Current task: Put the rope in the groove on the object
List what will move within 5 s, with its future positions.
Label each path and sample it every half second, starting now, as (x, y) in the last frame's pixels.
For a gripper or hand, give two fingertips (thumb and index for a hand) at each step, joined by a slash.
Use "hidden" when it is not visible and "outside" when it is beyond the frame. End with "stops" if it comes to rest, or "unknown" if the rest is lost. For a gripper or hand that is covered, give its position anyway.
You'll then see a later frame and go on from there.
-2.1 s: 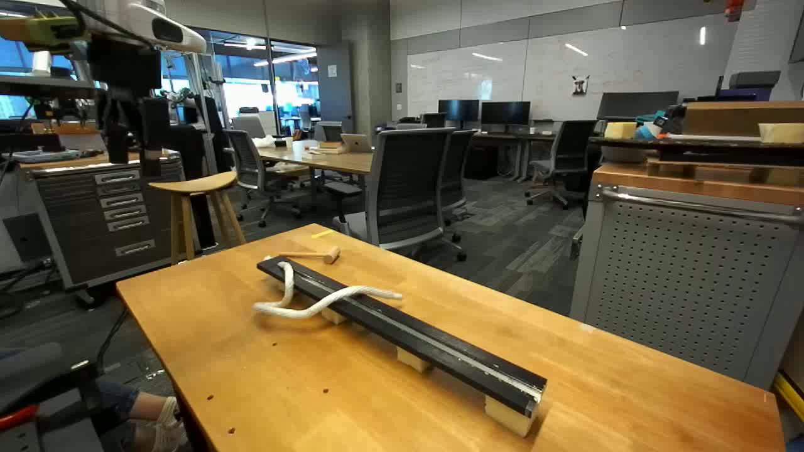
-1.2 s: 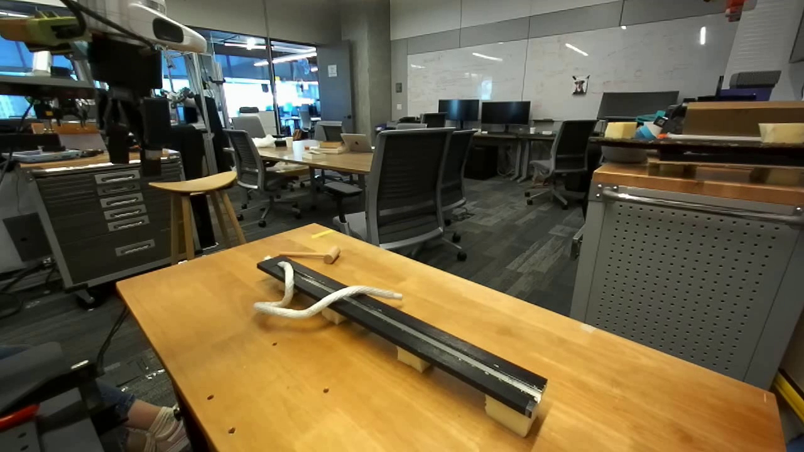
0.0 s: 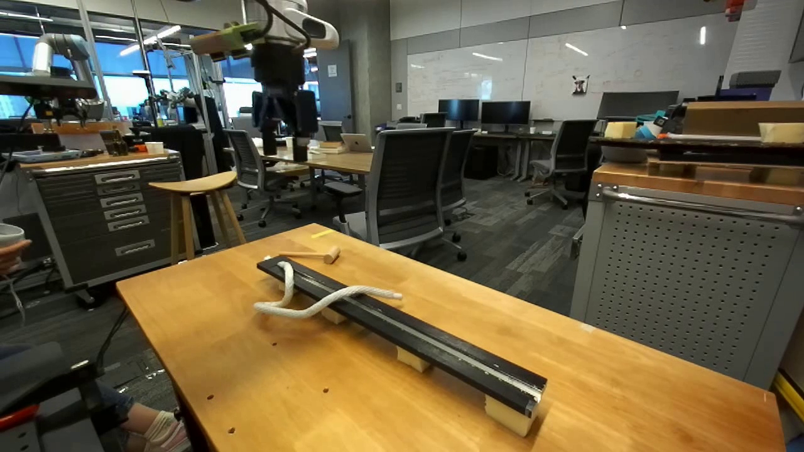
operator's hand: (19, 244)/(30, 241) (46, 261)/(60, 256) (64, 276)/(78, 271) (63, 293)/(77, 288) (61, 310)/(76, 306) (59, 319)/(74, 316) (56, 323)/(71, 321) (60, 324)/(76, 322) (58, 328)/(73, 329) (59, 327)/(75, 327) (58, 309)/(74, 308)
gripper: (300, 161)/(272, 156) (359, 180)/(329, 177) (393, 205)/(364, 200) (405, 228)/(376, 221) (400, 253)/(374, 243) (399, 271)/(374, 258) (388, 283)/(363, 268) (386, 287)/(361, 272) (394, 290)/(369, 274) (381, 301)/(368, 293) (384, 288)/(382, 286)

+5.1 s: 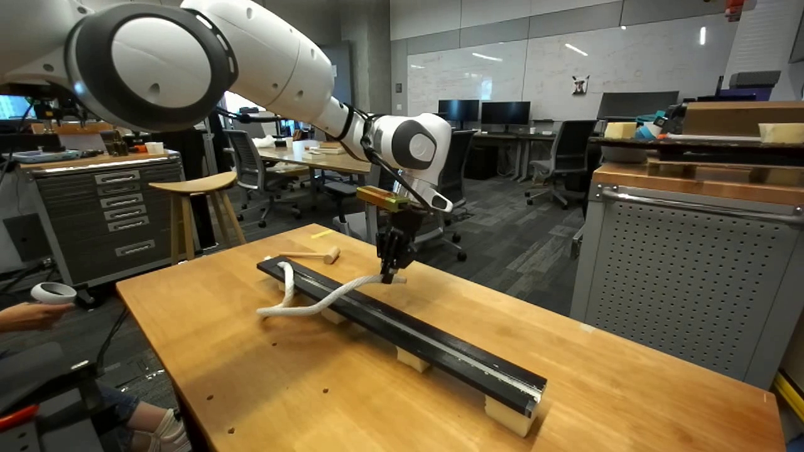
white rope: (319, 299) (342, 291) (366, 284) (373, 291) (369, 306) (368, 303) (372, 304) (373, 305) (372, 300) (378, 296) (396, 289)
operator's hand: (58, 306)/(74, 305) (36, 327)/(51, 326) (15, 348)/(29, 347) outside outside outside outside (13, 350)/(33, 344) outside outside outside
gripper: (386, 285)/(384, 283) (412, 254)/(410, 253) (443, 246)/(442, 244) (449, 271)/(450, 269) (429, 304)/(432, 301) (428, 299)/(431, 295) (433, 312)/(437, 308) (434, 311)/(438, 307) (433, 299)/(437, 295) (436, 303)/(440, 299) (467, 305)/(471, 301)

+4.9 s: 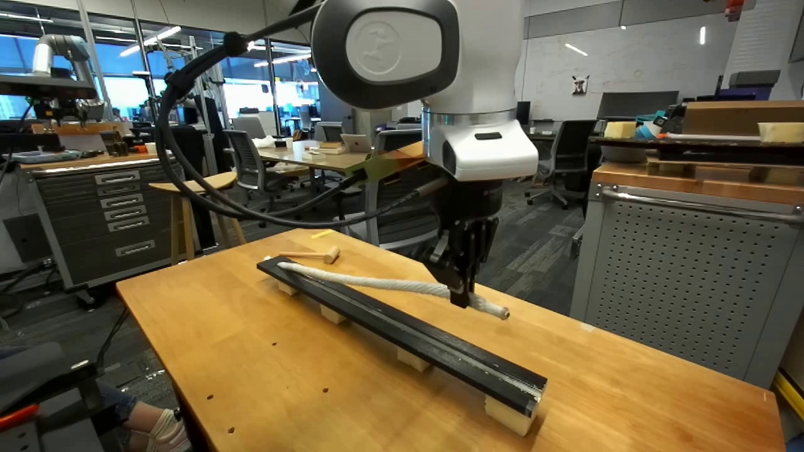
white rope: (394, 285) (399, 299) (400, 311) (401, 321) (401, 324) (404, 326) stops
gripper: (461, 306)/(464, 301) (477, 301)/(479, 297) (490, 325)/(491, 321) (489, 353)/(491, 349) (484, 366)/(486, 362) (491, 379)/(494, 375) (496, 371)/(498, 367) (500, 365)/(502, 361) (497, 374)/(499, 370) stops

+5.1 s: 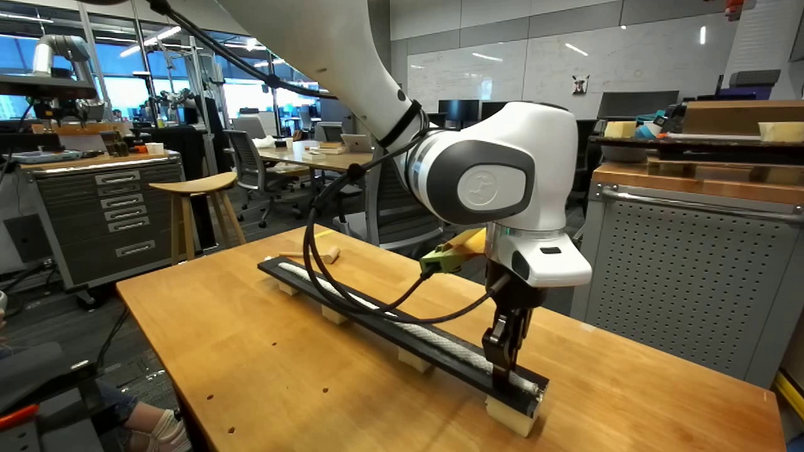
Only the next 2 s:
gripper: (501, 381)/(507, 372) (514, 393)/(532, 361) (522, 362)/(533, 325) (523, 290)/(510, 262) (486, 262)/(461, 242)

